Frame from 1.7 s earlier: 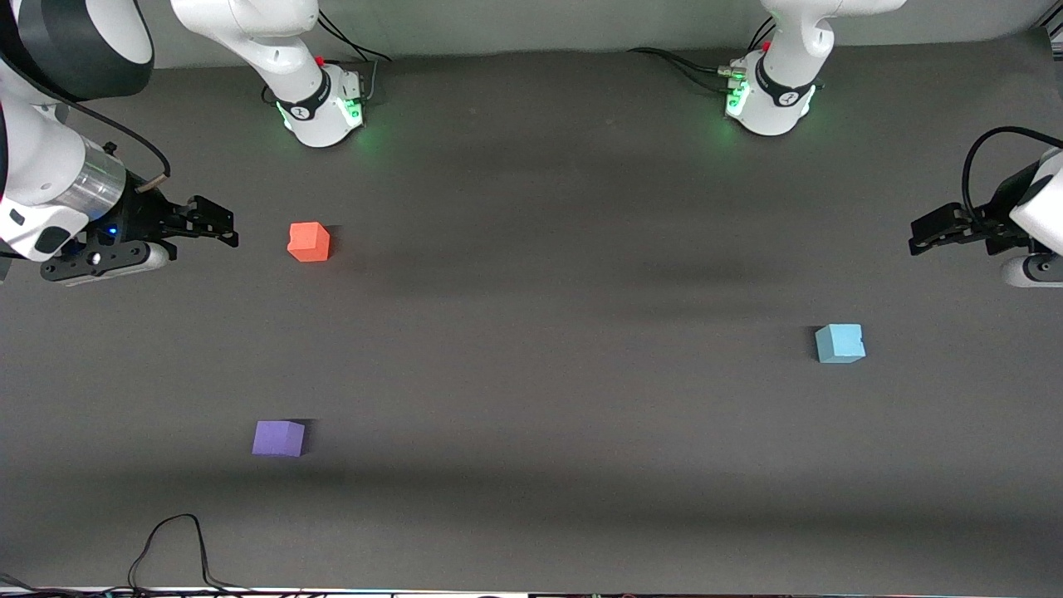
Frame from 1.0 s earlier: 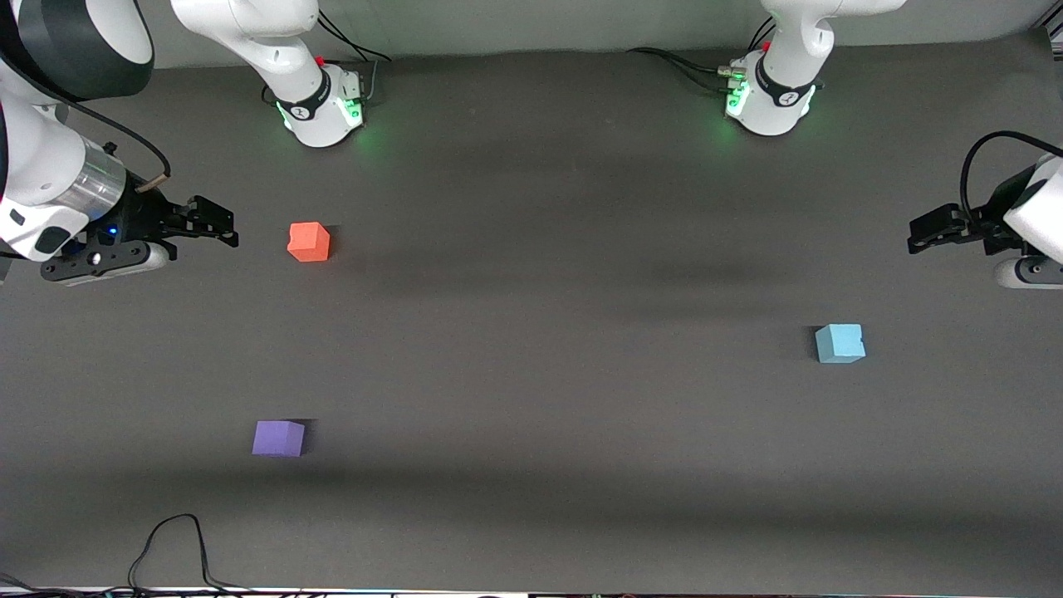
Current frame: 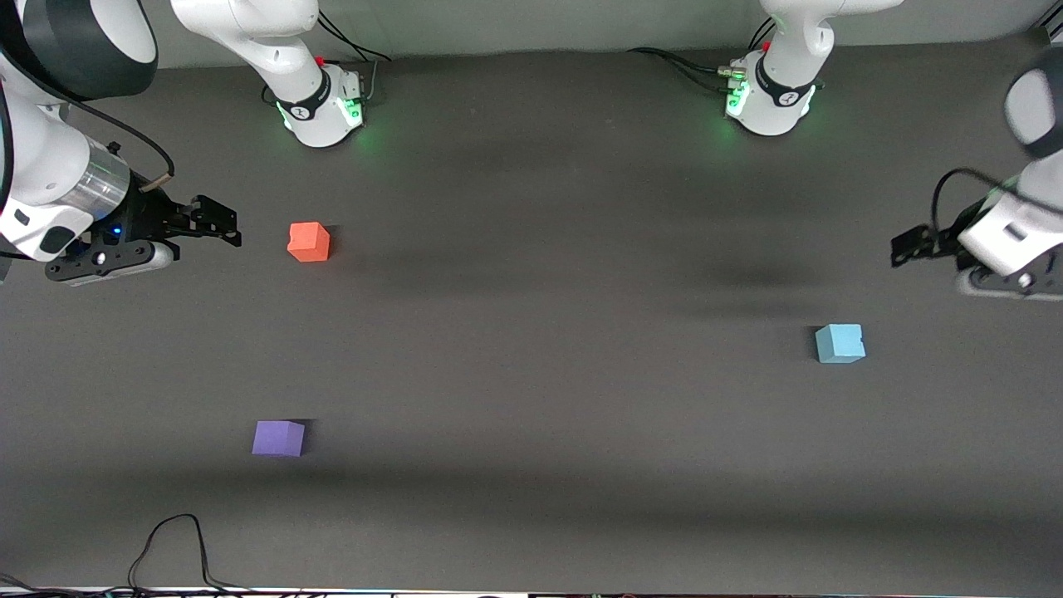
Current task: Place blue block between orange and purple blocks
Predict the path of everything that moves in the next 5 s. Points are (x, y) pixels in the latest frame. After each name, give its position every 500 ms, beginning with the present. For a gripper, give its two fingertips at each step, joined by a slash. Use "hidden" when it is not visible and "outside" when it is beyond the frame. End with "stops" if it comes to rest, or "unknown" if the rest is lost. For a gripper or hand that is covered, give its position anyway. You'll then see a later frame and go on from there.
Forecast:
light blue block: (840, 342) (840, 342) (840, 342) (840, 342) (857, 345) (869, 330) (764, 304) (592, 279) (511, 291) (502, 296) (502, 296)
robot's left gripper: (897, 261)/(958, 265) (847, 314)/(898, 317) (826, 336)/(873, 339) (821, 338)/(863, 341) (834, 347)/(862, 349) (890, 323)/(925, 324) (742, 304)/(777, 298) (557, 288)/(588, 280) (491, 288)/(517, 285) (488, 292)/(513, 290) (484, 301)/(529, 294)

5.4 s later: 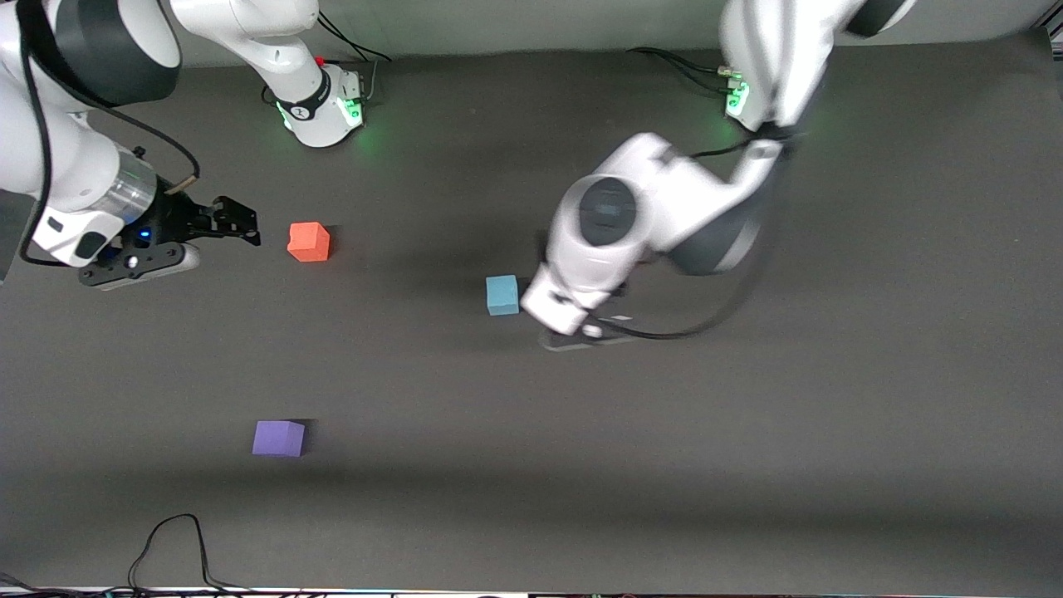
light blue block: (502, 296) (502, 296) (502, 296) (502, 296) (502, 296) (502, 296) (496, 293) (463, 276) (362, 275) (272, 286) (232, 300)
robot's left gripper: (556, 310)/(609, 302) (767, 278)/(826, 276) (906, 253)/(970, 253) (923, 242)/(993, 241) (920, 237)/(992, 237) (925, 230)/(999, 229) (919, 237)/(991, 237) (904, 241)/(977, 242) stops
robot's right gripper: (204, 254)/(260, 240) (363, 219)/(419, 211) (464, 221)/(516, 213) (477, 254)/(522, 246) (475, 283)/(518, 276) (484, 293)/(524, 288) (490, 303)/(515, 301) (452, 281)/(484, 281) (366, 269)/(401, 265) (200, 271)/(233, 263) (203, 293)/(233, 286)

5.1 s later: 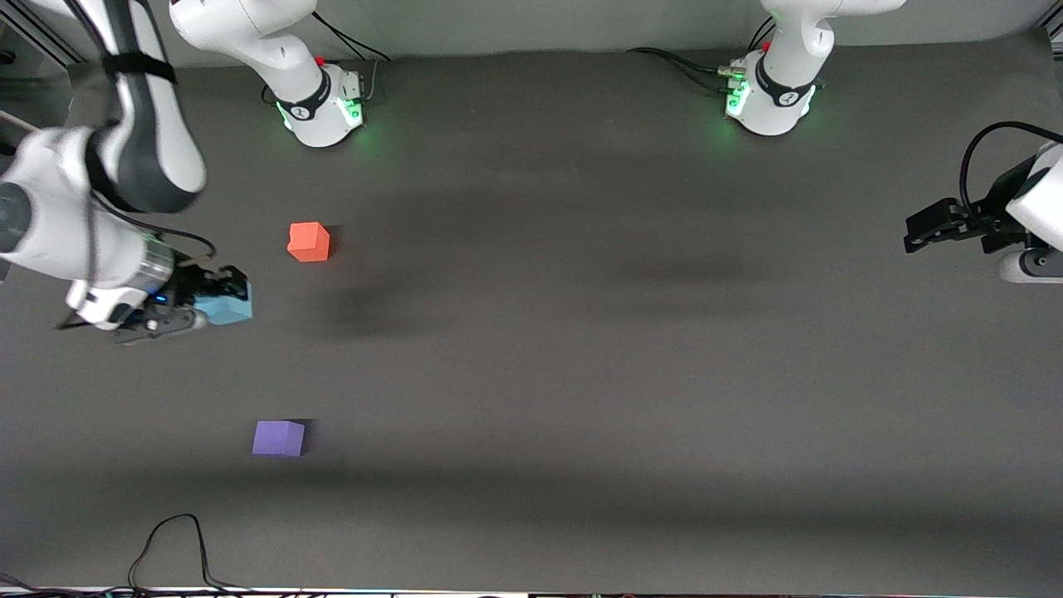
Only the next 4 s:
light blue block: (224, 302) (273, 324) (297, 335) stops
robot's right gripper: (217, 303)/(246, 296) (263, 329)/(289, 325) (290, 338)/(312, 334) (287, 343)/(324, 335) (253, 339)/(296, 326) (186, 313)/(238, 295) (155, 277)/(213, 257) (160, 259)/(219, 240) (134, 249)/(194, 236)

